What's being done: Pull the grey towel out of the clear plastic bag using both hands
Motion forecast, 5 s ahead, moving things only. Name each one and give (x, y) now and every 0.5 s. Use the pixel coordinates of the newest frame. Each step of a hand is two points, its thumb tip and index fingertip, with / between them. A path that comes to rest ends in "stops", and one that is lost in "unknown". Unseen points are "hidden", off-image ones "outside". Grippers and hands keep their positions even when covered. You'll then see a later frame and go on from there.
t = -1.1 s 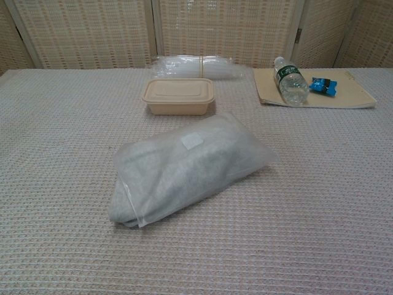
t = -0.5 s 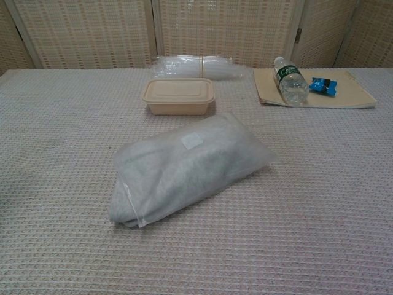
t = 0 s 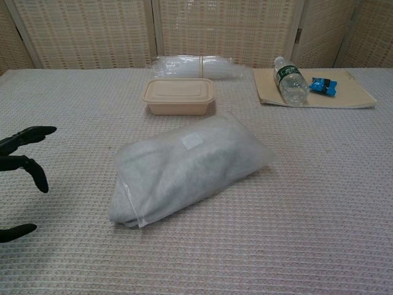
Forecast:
grey towel: (179, 168) (179, 168) (179, 168) (179, 168) (179, 167) (173, 168) (167, 168) (166, 166) (165, 162) (160, 165) (96, 171)
clear plastic bag: (189, 165) (189, 165) (189, 165) (189, 165) (189, 165) (182, 166) (176, 167) (175, 165) (172, 161) (186, 160) (254, 152)
left robot hand: (36, 227)/(46, 192) (77, 227)/(87, 195) (103, 228)/(112, 196) (114, 218)/(119, 200) (114, 207)/(116, 198) (100, 203)/(102, 194) (90, 197)/(93, 188) (87, 187)/(89, 179) (84, 181)/(86, 173) (70, 171)/(72, 163) outside
right robot hand: outside outside outside outside outside (345, 186)/(324, 144) (315, 180)/(300, 147) (264, 171)/(260, 150) (252, 155)/(251, 147) (266, 147)/(265, 142) (338, 124)/(337, 118)

